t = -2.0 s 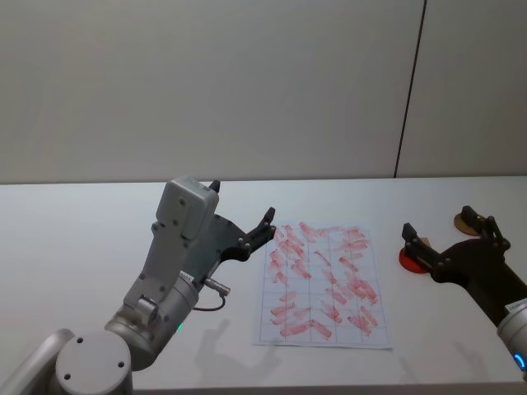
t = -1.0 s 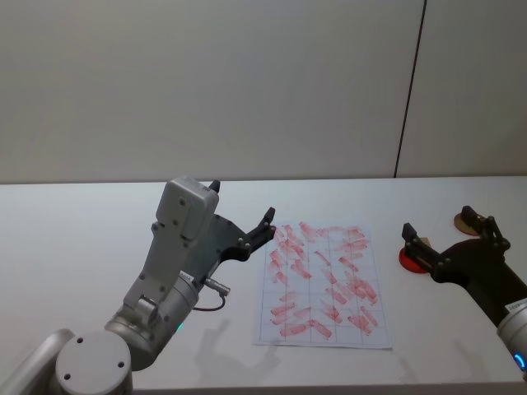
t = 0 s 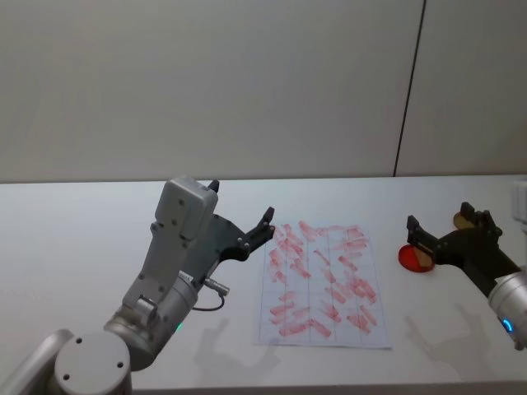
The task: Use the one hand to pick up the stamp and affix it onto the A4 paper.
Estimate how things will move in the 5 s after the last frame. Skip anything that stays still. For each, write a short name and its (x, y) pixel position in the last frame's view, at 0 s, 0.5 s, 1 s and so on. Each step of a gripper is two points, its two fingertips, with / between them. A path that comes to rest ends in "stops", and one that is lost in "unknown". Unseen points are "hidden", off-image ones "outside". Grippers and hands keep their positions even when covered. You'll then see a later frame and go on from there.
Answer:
tan rectangular stamp: (423, 252) (423, 252) (423, 252) (423, 252) (423, 252) (421, 253) (419, 252) (416, 242) (398, 214) (359, 223) (327, 255)
robot's right gripper: (404, 232)/(452, 218) (411, 230)/(457, 221) (407, 233)/(450, 227) (399, 240)/(441, 237) (402, 249)/(433, 247) (412, 255)/(423, 255) (414, 258)/(424, 258) (412, 247)/(422, 247) (390, 213)/(400, 212) (348, 230)/(357, 228) (317, 266)/(327, 263)

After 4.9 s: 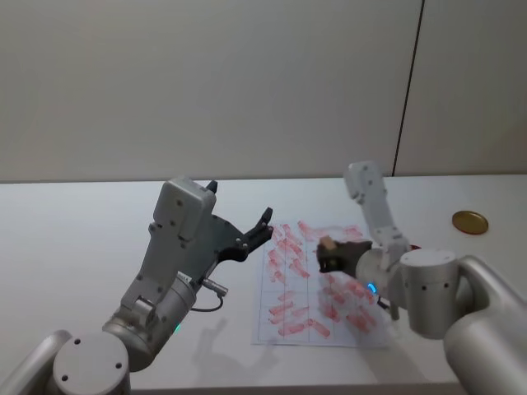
tan rectangular stamp: (329, 251) (317, 272) (317, 273) (316, 276) (316, 279) (315, 279) (321, 266) (332, 244) (343, 221) (369, 230) (395, 238)
robot's right gripper: (323, 258)/(332, 256) (310, 281)/(319, 277) (309, 281)/(318, 277) (309, 284)/(318, 280) (310, 288)/(318, 284) (310, 288)/(319, 285) (306, 281)/(314, 277) (303, 243)/(312, 239) (334, 229)/(344, 226) (377, 233)/(387, 231) (405, 240)/(415, 238)

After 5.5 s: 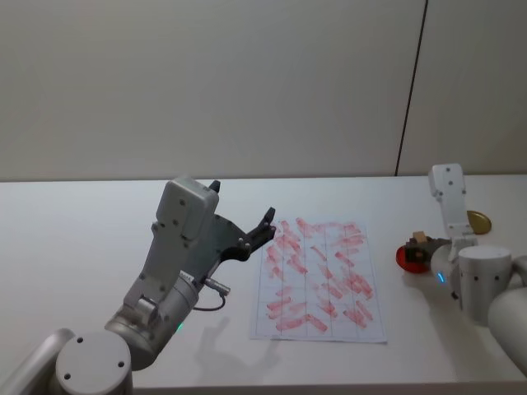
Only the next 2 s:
robot's right gripper: (413, 250)/(423, 249) (404, 251)/(425, 247) (392, 239)/(432, 232) (392, 210)/(436, 203) (408, 198)/(455, 189)

